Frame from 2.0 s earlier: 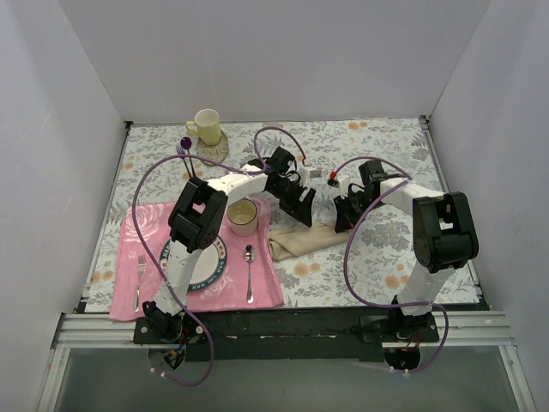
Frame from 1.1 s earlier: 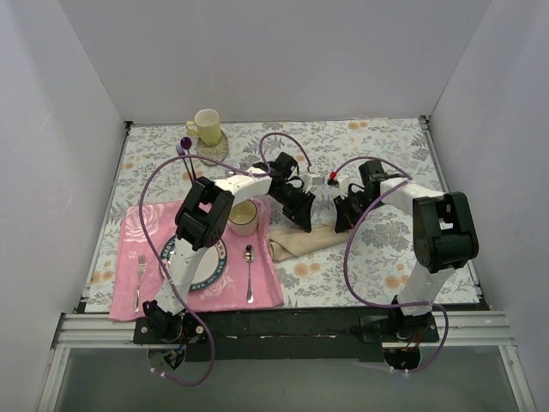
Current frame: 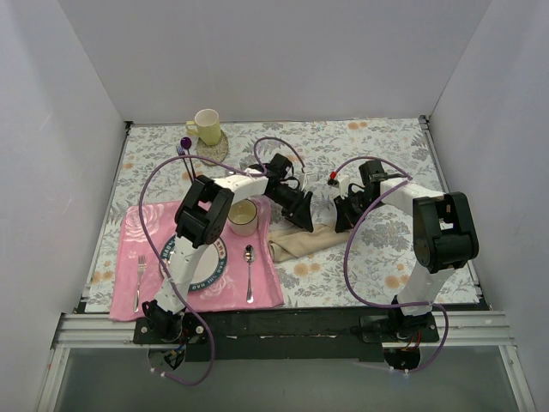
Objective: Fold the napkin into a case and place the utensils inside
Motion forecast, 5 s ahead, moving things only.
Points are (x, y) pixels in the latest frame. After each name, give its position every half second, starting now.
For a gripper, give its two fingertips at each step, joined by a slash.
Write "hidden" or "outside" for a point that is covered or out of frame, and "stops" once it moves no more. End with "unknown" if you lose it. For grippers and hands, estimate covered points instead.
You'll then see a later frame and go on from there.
beige cloth napkin: (305, 240) (305, 240) (305, 240) (305, 242) (309, 237) (317, 223) (323, 211) (318, 209) (321, 227) (324, 233) (325, 235)
robot's left gripper: (308, 230)/(313, 231) (308, 232)/(312, 231) (308, 232)/(312, 232) (310, 235)/(313, 236) (312, 231)/(313, 231) (315, 209)/(316, 211) (326, 199)/(327, 201) (327, 206)/(327, 208) (331, 230)/(331, 237) (325, 246)/(327, 267) (308, 230)/(311, 237)
robot's right gripper: (337, 230)/(337, 230) (337, 230)/(337, 230) (337, 230)/(337, 230) (338, 230)/(338, 230) (342, 222)/(347, 219) (364, 189)/(373, 185) (369, 183)/(377, 179) (363, 182)/(370, 178) (341, 223)/(344, 220) (343, 232)/(345, 229) (348, 216)/(350, 213)

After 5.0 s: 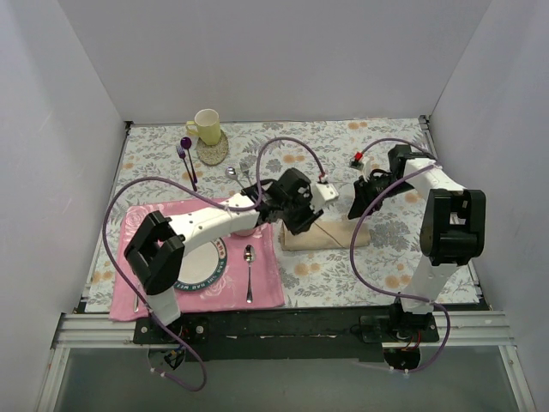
beige cloth napkin: (325, 235) (325, 239) (328, 224) (327, 221) (325, 219) (319, 223) stops
robot's left gripper: (306, 225)/(309, 231) (294, 243)/(297, 247) (304, 201)/(314, 210) (286, 198)/(297, 206) (279, 207)/(289, 215) (291, 201)/(301, 211) (277, 175)/(296, 184) (216, 127)/(239, 126) (208, 165)/(220, 160) (215, 173)/(224, 170) (225, 173)/(230, 171)
robot's right gripper: (348, 217)/(351, 214) (356, 249)/(358, 246) (343, 258)/(346, 250) (358, 232)/(363, 221) (356, 251)/(358, 239) (341, 262)/(340, 249) (336, 252)/(337, 235) (342, 191)/(357, 172) (343, 190)/(359, 177) (344, 191)/(362, 179) (346, 186)/(364, 174)

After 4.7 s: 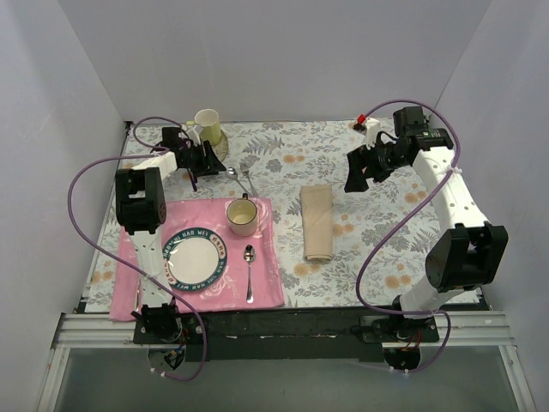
beige cloth napkin: (317, 222) (317, 222) (317, 222) (317, 222) (317, 222) (317, 222) (317, 222) (317, 222) (317, 227) (317, 234) (317, 237)
silver spoon: (239, 181) (242, 182) (231, 177) (234, 140) (288, 171) (307, 188) (310, 192) (312, 196) (311, 203) (309, 211) (309, 216)
robot's left gripper: (219, 173)/(226, 170) (230, 173)/(234, 171) (225, 169)/(227, 169) (212, 117)/(213, 117) (289, 150)/(290, 150) (303, 168)/(304, 169) (306, 178)/(307, 178) (308, 184)/(308, 184) (305, 175)/(306, 176) (304, 195)/(305, 196) (306, 192)/(307, 192)
robot's right gripper: (345, 189)/(363, 177) (346, 186)/(364, 174) (345, 185)/(363, 173) (346, 190)/(363, 177) (348, 201)/(365, 188) (350, 206)/(367, 193) stops

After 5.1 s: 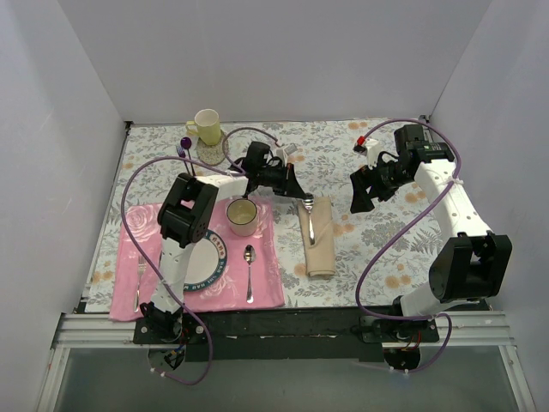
beige cloth napkin: (317, 237) (317, 245) (317, 247) (317, 254) stops
silver spoon: (310, 217) (311, 227) (310, 222) (312, 234) (310, 234) (310, 235) (310, 242) (308, 249) stops
robot's left gripper: (306, 197)/(307, 197) (307, 207)/(308, 207) (307, 200)/(308, 200) (309, 214)/(310, 214) (305, 211)/(306, 211) (304, 216)/(305, 216) (305, 224)/(306, 224) (300, 230)/(306, 231) (266, 146)/(276, 148) (227, 169)/(242, 165) (238, 178)/(249, 172)
robot's right gripper: (351, 210)/(368, 197) (351, 210)/(368, 197) (351, 210)/(368, 197) (351, 210)/(367, 197) (351, 212)/(367, 199) (351, 212)/(367, 199) (351, 212)/(367, 199) (351, 212)/(366, 199) (350, 206)/(365, 193) (348, 204)/(364, 192) (348, 199)/(364, 187)

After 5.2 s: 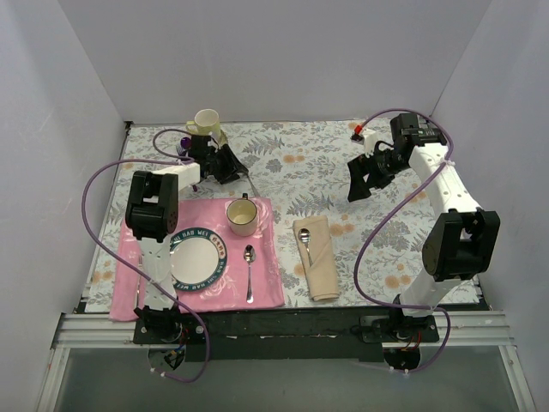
silver fork: (250, 179) (253, 178) (281, 158) (321, 138) (317, 142) hidden hidden hidden (329, 158) (325, 165) (326, 168)
robot's left gripper: (240, 177)/(248, 171) (248, 171)/(249, 170) (258, 123)/(259, 122) (322, 128)/(323, 128) (312, 127)/(314, 127) (310, 129)/(311, 128) (295, 128)/(314, 118) (261, 120)/(271, 122) (269, 126)/(273, 130) (301, 143)/(303, 149) (312, 145)/(314, 149)
robot's right gripper: (349, 199)/(365, 188) (351, 195)/(367, 183) (344, 169)/(362, 157) (313, 157)/(335, 134) (321, 168)/(340, 153) (327, 159)/(327, 159) (324, 159)/(324, 159) (332, 167)/(332, 167) (338, 186)/(338, 186) (336, 192)/(336, 192) (336, 194)/(336, 194)

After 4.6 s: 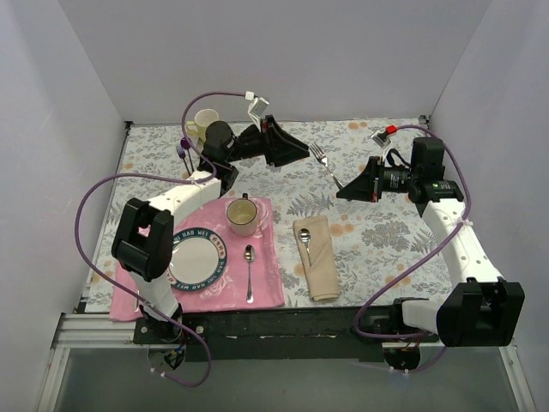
beige cloth napkin: (317, 258) (317, 258) (317, 258) (317, 258) (317, 258) (317, 258) (317, 258) (318, 261) (318, 265) (318, 269) (319, 272)
silver spoon: (307, 247) (307, 247) (307, 247) (307, 247) (307, 247) (307, 247) (307, 247) (307, 250) (307, 253) (307, 256) (308, 258)
silver fork: (325, 166) (326, 168) (324, 174) (316, 190) (311, 211) (315, 225) (315, 230) (315, 233) (316, 236) (316, 240) (318, 243)
robot's left gripper: (307, 146)/(309, 151) (312, 144)/(314, 148) (314, 149)/(315, 150) (308, 165)/(309, 165) (306, 186)/(306, 187) (313, 199)/(313, 200) (311, 206)/(311, 206) (311, 197)/(312, 198) (311, 215)/(312, 215) (314, 215)/(314, 215) (315, 221)/(315, 221)
robot's right gripper: (336, 192)/(336, 192) (336, 195)/(336, 195) (335, 198)/(338, 194) (352, 206)/(359, 199) (359, 228)/(361, 223) (360, 227)/(362, 222) (361, 228)/(362, 223) (361, 229)/(363, 225) (361, 228)/(362, 224) (360, 228)/(362, 224) (340, 256)/(340, 254)

